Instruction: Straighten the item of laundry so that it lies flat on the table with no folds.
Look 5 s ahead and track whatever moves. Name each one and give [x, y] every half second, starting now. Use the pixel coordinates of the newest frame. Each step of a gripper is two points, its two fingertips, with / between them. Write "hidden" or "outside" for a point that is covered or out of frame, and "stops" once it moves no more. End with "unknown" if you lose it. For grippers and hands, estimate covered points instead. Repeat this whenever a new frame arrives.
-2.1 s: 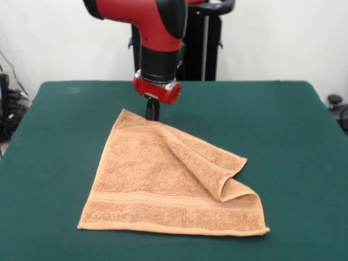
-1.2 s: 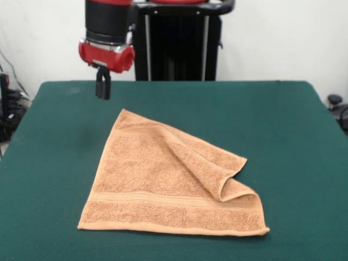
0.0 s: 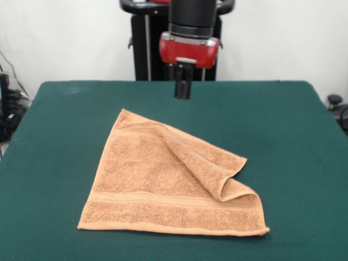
gripper: [182, 97]/[182, 97] [200, 103]/[200, 103] [213, 117]/[213, 117] [228, 135]/[228, 135] [230, 140]/[230, 140] [217, 149]/[217, 149] [202, 167]/[202, 167] [202, 167]/[202, 167] [202, 166]/[202, 166] [207, 158]/[207, 158] [208, 146]/[208, 146]

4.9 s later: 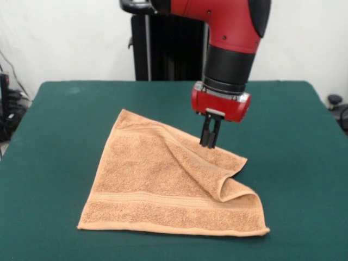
gripper: [208, 146]/[208, 146] [221, 147]/[221, 147] [234, 150]/[234, 150] [220, 147]/[220, 147] [215, 146]/[215, 146] [217, 149]/[217, 149] [215, 154]/[215, 154] [215, 154]/[215, 154] [215, 153]/[215, 153] [215, 150]/[215, 150] [212, 148]/[212, 148]

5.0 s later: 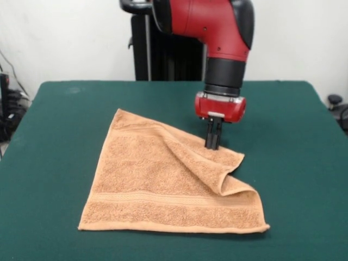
gripper: [212, 148]/[212, 148] [202, 136]/[202, 136] [187, 112]/[187, 112] [185, 95]/[185, 95] [190, 91]/[190, 91] [202, 74]/[202, 74] [212, 76]/[212, 76] [231, 103]/[231, 103] [225, 121]/[225, 121] stops

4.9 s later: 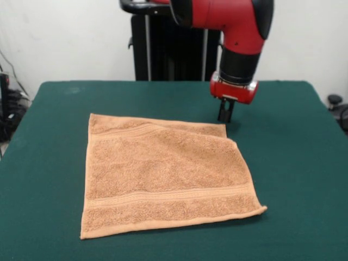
gripper: [225, 121]/[225, 121] [222, 121]/[222, 121] [219, 119]/[219, 119] [223, 116]/[223, 116] [223, 117]/[223, 117] [221, 119]/[221, 119] [221, 123]/[221, 123] [222, 133]/[222, 133] [218, 152]/[218, 152] [210, 159]/[210, 159] [210, 159]/[210, 159]

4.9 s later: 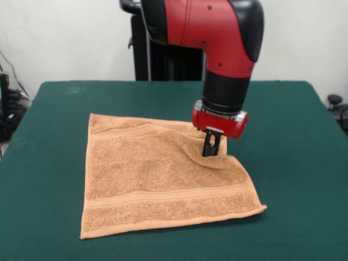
gripper: [210, 159]/[210, 159] [211, 157]/[211, 157] [211, 147]/[211, 147] [205, 136]/[205, 136] [210, 137]/[210, 137] [216, 144]/[216, 144] [216, 143]/[216, 143] [197, 107]/[197, 107] [189, 81]/[189, 81] [206, 80]/[206, 80] [213, 86]/[213, 86]

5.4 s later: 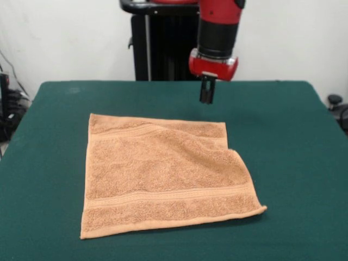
gripper: [207, 102]/[207, 102] [204, 122]/[204, 122] [205, 128]/[205, 128] [205, 129]/[205, 129] [205, 129]/[205, 129] [204, 129]/[204, 129] [204, 128]/[204, 128] stops

